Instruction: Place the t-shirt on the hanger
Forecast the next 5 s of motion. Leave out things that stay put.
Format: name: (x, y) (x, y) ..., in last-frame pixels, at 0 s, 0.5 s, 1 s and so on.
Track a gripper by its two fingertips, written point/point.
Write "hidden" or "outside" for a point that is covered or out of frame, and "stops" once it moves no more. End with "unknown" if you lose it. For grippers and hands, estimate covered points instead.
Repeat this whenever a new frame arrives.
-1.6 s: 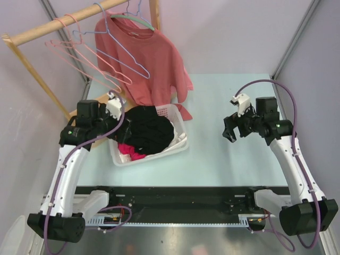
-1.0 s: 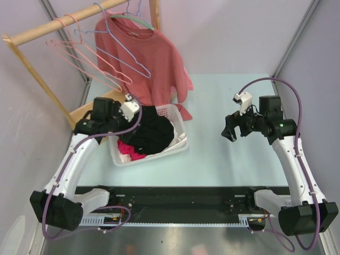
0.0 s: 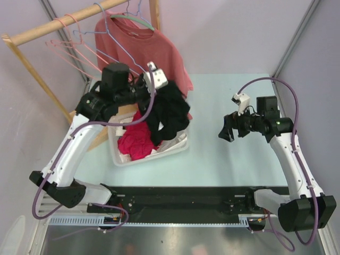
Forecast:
black t-shirt: (166, 110) (182, 123) (197, 136) (198, 149) (203, 145) (210, 141) (210, 139) (201, 145) (190, 153) (189, 154) (190, 147)
robot's left gripper: (161, 95)/(161, 95) (187, 101)/(187, 101) (198, 119)/(198, 119) (199, 136)/(199, 137) (198, 126)/(198, 136) (164, 113)/(170, 129) (180, 138)/(184, 156) (188, 143)/(188, 143) (149, 134)/(149, 134) (140, 145)/(140, 145) (141, 144)/(141, 144)
robot's right gripper: (219, 135)/(232, 127) (215, 126)/(225, 114) (211, 152)/(213, 126) (198, 158)/(189, 143) (194, 140)/(194, 140) (217, 116)/(217, 116) (217, 115)/(217, 115) (219, 116)/(219, 116) (204, 149)/(209, 131) (198, 138)/(201, 126) (193, 140)/(193, 139)

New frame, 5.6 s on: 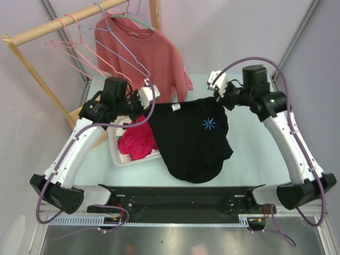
black t-shirt: (190, 137) (189, 103) (181, 130) (174, 154) (174, 157) stops
robot's left gripper: (148, 111)/(148, 111) (140, 66)/(140, 66) (123, 93)/(123, 93) (136, 134)/(136, 134) (142, 143)/(142, 143) (143, 141)/(146, 148) (134, 118)/(146, 133) (108, 85)/(127, 91) (99, 88)/(119, 92) stops
robot's right gripper: (213, 99)/(213, 99) (236, 56)/(236, 56) (231, 72)/(231, 72) (207, 129)/(207, 129) (204, 130)/(204, 130) (205, 141)/(207, 136) (204, 118)/(213, 105) (155, 70)/(167, 54) (136, 78)/(145, 66) (141, 75)/(143, 72) (144, 68)/(144, 68)

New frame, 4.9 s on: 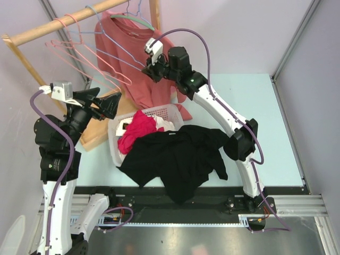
blue wire hanger: (108, 46) (121, 28) (139, 45) (177, 106) (171, 133) (174, 135) (180, 136) (189, 132) (205, 126) (207, 123) (205, 121)
robot's left gripper: (100, 87)/(120, 91) (102, 86)/(121, 89) (115, 91)/(133, 99) (130, 96)/(142, 115) (149, 121)/(152, 135) (151, 136)/(151, 136) (158, 137)/(158, 137) (156, 130)/(159, 142) (148, 127)/(152, 137) (151, 128)/(154, 138) (153, 132)/(154, 136)
robot's right gripper: (143, 70)/(143, 70) (153, 59)/(153, 59) (179, 66)/(179, 66) (219, 120)/(219, 120) (215, 144)/(215, 144) (203, 146)/(206, 126) (172, 139)/(172, 122) (174, 125)/(174, 125) (194, 124)/(194, 124) (196, 120)/(196, 120) (195, 120)/(195, 120)

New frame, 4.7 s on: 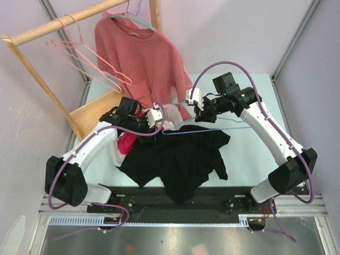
blue wire hanger: (206, 122) (204, 121) (196, 122) (187, 122) (182, 128) (181, 130) (175, 131) (172, 136) (172, 138) (170, 142) (169, 145)
robot's left gripper: (152, 130)/(156, 140) (154, 133)/(154, 134) (153, 133)/(153, 133) (153, 126)/(154, 129) (139, 129)/(141, 139) (147, 138)/(147, 140) (157, 134)/(157, 135) (159, 135)/(159, 136) (159, 136)/(159, 136) (158, 141)/(158, 142) (158, 144)/(158, 145)
robot's right gripper: (195, 120)/(195, 120) (195, 120)/(195, 119) (183, 121)/(183, 121) (174, 119)/(174, 119) (170, 125)/(170, 125) (170, 127)/(170, 127) (164, 130)/(164, 129) (162, 135)/(161, 125) (194, 117)/(203, 108) (195, 134)/(201, 129) (189, 148)/(195, 138)

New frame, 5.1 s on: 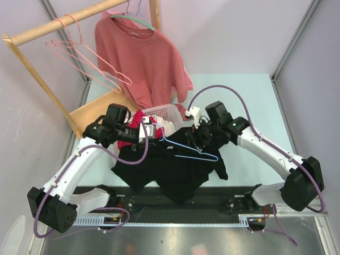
black t-shirt: (172, 160) (171, 161) (172, 160) (172, 159) (170, 158) (169, 156) (169, 156) (169, 156) (169, 154) (171, 152) (202, 122)
blue wire hanger: (169, 145) (169, 143) (169, 141) (171, 139) (167, 131) (166, 126) (176, 127) (185, 127) (191, 124) (196, 120) (226, 86)
robot's left gripper: (158, 144)/(158, 145) (158, 143)/(158, 143) (159, 140)/(159, 140) (160, 138)/(160, 138) (154, 130)/(154, 131) (152, 129)/(152, 129) (171, 126)/(171, 127) (173, 126)/(173, 127) (171, 125)/(171, 125) (154, 121)/(155, 124) (148, 96)/(158, 116)
robot's right gripper: (188, 150)/(194, 139) (188, 147)/(196, 136) (196, 128)/(205, 120) (187, 138)/(196, 127) (207, 132)/(207, 132) (211, 126)/(211, 126) (202, 127)/(205, 122) (197, 128)/(199, 116) (186, 124)/(186, 124) (197, 119)/(197, 119) (226, 78)/(226, 78)

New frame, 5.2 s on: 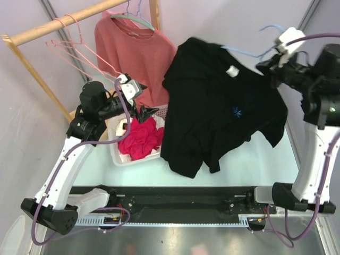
black t-shirt: (219, 106) (220, 113) (213, 128) (204, 131) (195, 133) (192, 133) (189, 134) (189, 134) (189, 133) (185, 126) (183, 121)
blue wire hanger: (242, 68) (240, 76) (215, 98) (200, 99) (187, 100) (181, 98) (175, 96) (175, 97) (174, 97) (166, 92) (161, 88)
robot's left gripper: (148, 88)/(159, 108) (166, 98)/(175, 116) (187, 87)/(193, 107) (186, 90)/(195, 101) (183, 100)/(189, 103) (189, 109)/(195, 113) (189, 109)/(194, 112) (188, 111)/(194, 113) (193, 116)/(194, 116) (185, 118)/(185, 118) (170, 95)/(170, 95)
robot's right gripper: (256, 65)/(256, 65) (267, 64)/(267, 64) (222, 103)/(222, 103) (204, 102)/(204, 102) (190, 102)/(190, 102) (180, 99)/(180, 99) (175, 99)/(175, 99) (175, 101)/(175, 101) (174, 104)/(174, 104) (176, 99)/(187, 94) (203, 122)/(217, 110)

